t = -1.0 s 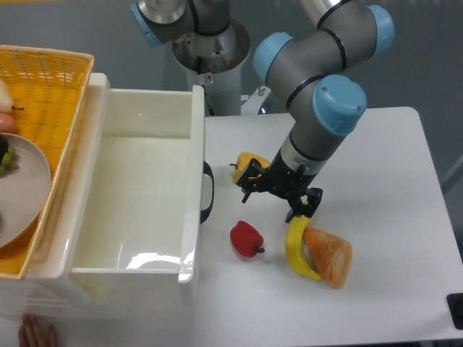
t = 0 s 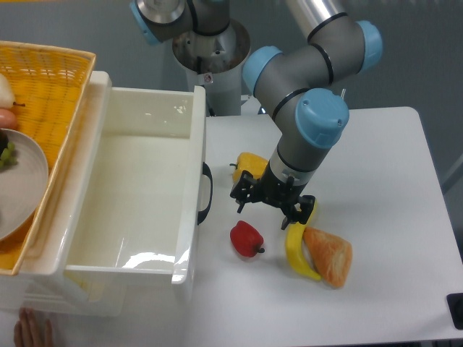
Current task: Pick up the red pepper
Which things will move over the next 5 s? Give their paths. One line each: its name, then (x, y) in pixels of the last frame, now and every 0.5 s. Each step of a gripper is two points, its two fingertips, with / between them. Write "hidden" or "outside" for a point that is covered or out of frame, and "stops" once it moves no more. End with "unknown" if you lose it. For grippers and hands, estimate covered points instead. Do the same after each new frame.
gripper: (279, 224)/(239, 208) (284, 229)/(243, 222) (275, 229)/(236, 230) (273, 230)/(236, 238) (274, 232)/(238, 244) (270, 234)/(235, 247) (263, 243)/(227, 254) (265, 242)/(230, 253) (265, 240)/(229, 251) (264, 239)/(229, 251) (261, 241)/(232, 250)

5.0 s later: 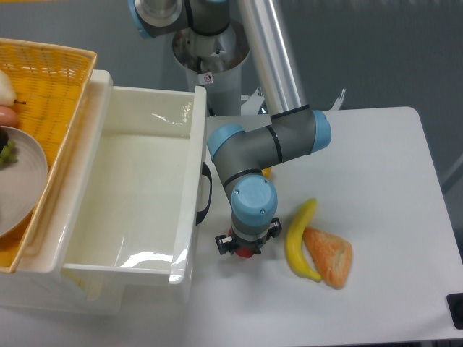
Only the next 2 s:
red pepper: (245, 241) (247, 241) (256, 242) (264, 242) (273, 242)
gripper: (261, 241)/(232, 250) (249, 247)/(249, 247) (259, 252)/(259, 252) (267, 252)/(267, 252) (273, 247)/(273, 247)

